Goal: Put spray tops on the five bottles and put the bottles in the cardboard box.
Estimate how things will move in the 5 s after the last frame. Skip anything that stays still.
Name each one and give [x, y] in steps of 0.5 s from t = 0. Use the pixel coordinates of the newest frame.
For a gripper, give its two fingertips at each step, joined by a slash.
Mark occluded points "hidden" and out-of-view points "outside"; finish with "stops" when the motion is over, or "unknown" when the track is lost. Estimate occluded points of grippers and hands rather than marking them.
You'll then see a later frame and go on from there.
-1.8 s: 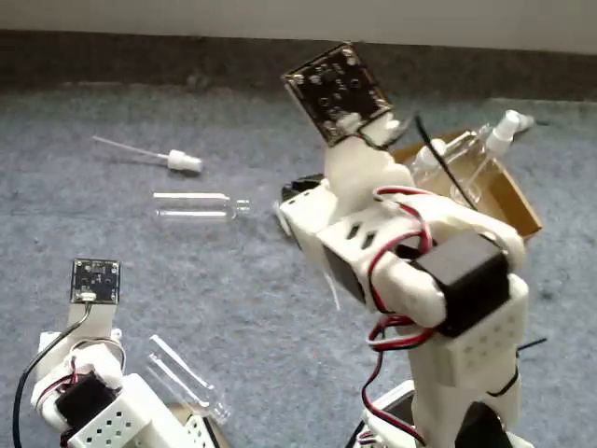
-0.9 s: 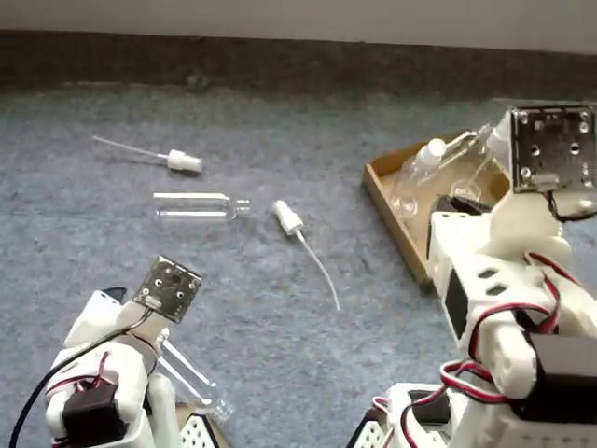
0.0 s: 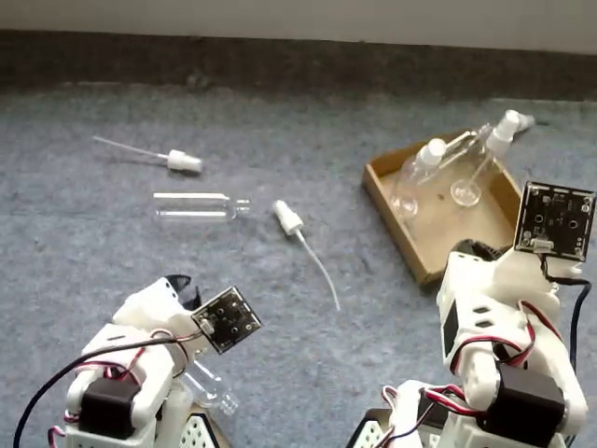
left gripper: [189, 278]/[197, 287] [198, 247]/[207, 254] [202, 236]/[212, 242] [192, 232]/[203, 239] [175, 240]/[190, 250] [144, 268]/[163, 283] [118, 299]/[143, 320] [125, 318]/[151, 341] [146, 320]/[169, 346] [167, 322]/[186, 350] [174, 327]/[189, 356]
right gripper: [459, 245]/[471, 241] [453, 257]/[464, 253] [451, 262]/[462, 258] [451, 262]/[462, 258] [451, 262]/[462, 258] [446, 266]/[458, 262] [441, 269]/[453, 265] [441, 270]/[453, 266] [441, 272]/[453, 269] stops

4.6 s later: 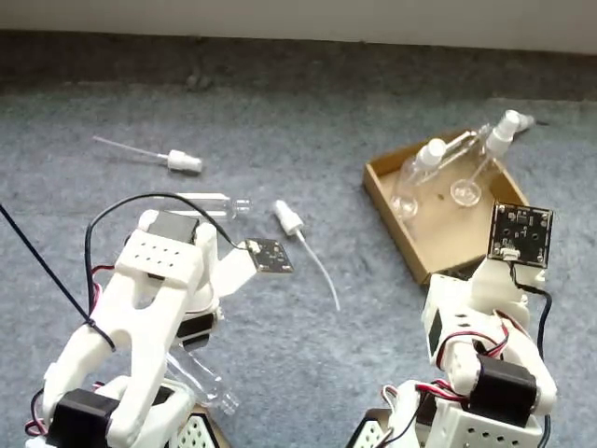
left gripper: [172, 323]/[189, 351] [174, 328]/[189, 357] [176, 336]/[187, 365] [180, 344]/[181, 376] [187, 336]/[191, 361] [194, 316]/[203, 341] [194, 317]/[202, 350] [193, 345]/[194, 387] [206, 361]/[205, 400] [227, 336]/[226, 371] [269, 264]/[285, 297]

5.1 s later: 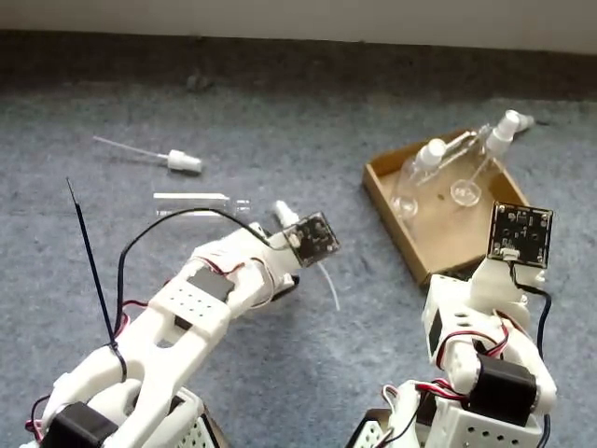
clear plastic bottle: [201, 206] [201, 206] [201, 206] [201, 206] [201, 206] [201, 206] [206, 221] [211, 236] [232, 267] [254, 296] [259, 304]
white spray top with tube: [157, 155] [157, 155] [157, 155] [157, 155] [157, 155] [157, 155] hidden hidden [177, 203] stops
left gripper: [278, 247]/[298, 281] [287, 239]/[326, 269] [211, 202]/[242, 212] [164, 174]/[191, 177] [159, 157]/[185, 162] [160, 165]/[198, 175] [162, 183]/[202, 196] [164, 200]/[207, 217] [177, 214]/[220, 233] [181, 194]/[228, 213] [170, 177]/[221, 197]
right gripper: [441, 275]/[453, 272] [439, 282]/[451, 279] [438, 282]/[451, 279] [438, 282]/[451, 279] [437, 286]/[449, 283] stops

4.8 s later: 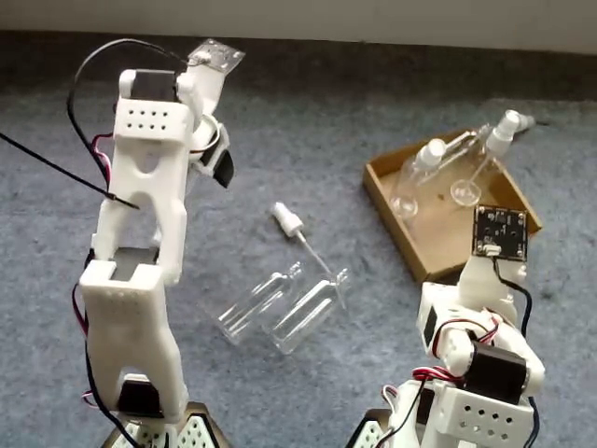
clear plastic bottle: [308, 312] [308, 312] [308, 312] [308, 312] [308, 312] [308, 312] [308, 312] [308, 312] [308, 312] hidden [340, 276]
left gripper: [175, 169]/[226, 188] [162, 189]/[215, 210] [154, 237]/[182, 246] [154, 265]/[180, 268] [154, 265]/[175, 268] [153, 259]/[170, 262] stops
right gripper: [436, 287]/[448, 284] [432, 291]/[445, 287] [445, 282]/[458, 280] [379, 287]/[395, 285] [336, 292]/[358, 296] [313, 300]/[342, 309] [299, 301]/[332, 314] [290, 302]/[325, 316] [289, 307]/[323, 320] [293, 308]/[326, 320] [311, 296]/[346, 299]

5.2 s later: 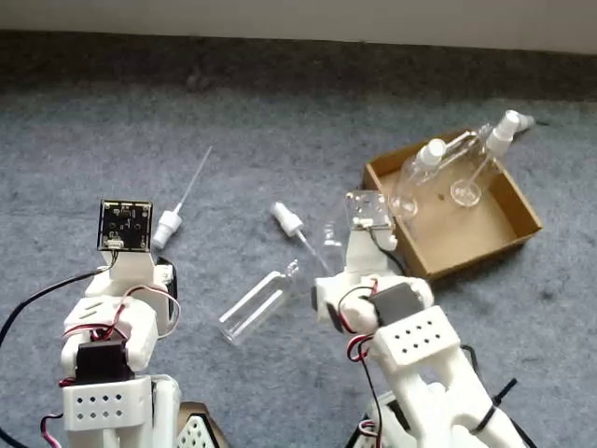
clear plastic bottle: [340, 276] [362, 291] [372, 301] [372, 303] [372, 303] [369, 299] [361, 286] [352, 270] [355, 262] [361, 257] [363, 255]
right gripper: [322, 291]/[359, 287] [353, 313]/[385, 300] [360, 319]/[392, 305] [356, 316]/[390, 298] [353, 313]/[387, 292] [350, 308]/[382, 288] [341, 297]/[376, 279] [332, 283]/[369, 269] [326, 274]/[371, 259] [325, 266]/[378, 251] [326, 262]/[381, 248]

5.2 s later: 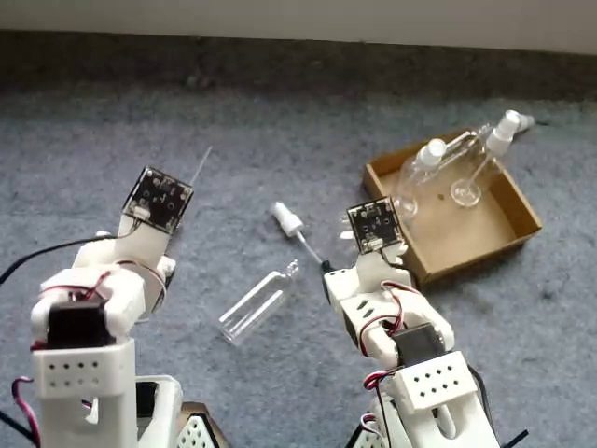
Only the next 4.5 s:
clear plastic bottle: [363, 255] [363, 255] [363, 255] [367, 254] [371, 252] [374, 251] [374, 251] [357, 253] [327, 256] [302, 245]
white spray top with tube: [307, 245] [307, 245] [307, 245] [307, 245] [307, 245] [304, 247] [295, 251] [280, 219] [261, 163] [265, 159]
left gripper: [149, 261]/[166, 270] [140, 246]/[158, 257] [162, 225]/[184, 237] [248, 213]/[274, 220] [264, 211]/[290, 219] [274, 211]/[299, 219] [277, 214]/[297, 221] [266, 178]/[285, 183] [246, 116]/[268, 118] [250, 107]/[274, 109]
right gripper: [326, 262]/[381, 248] [326, 262]/[381, 248] [326, 262]/[381, 248] [329, 260]/[384, 247] [334, 259]/[390, 247] [337, 258]/[393, 246] [337, 258]/[393, 246] [323, 258]/[374, 243] [299, 259]/[343, 237] [277, 245]/[312, 214]

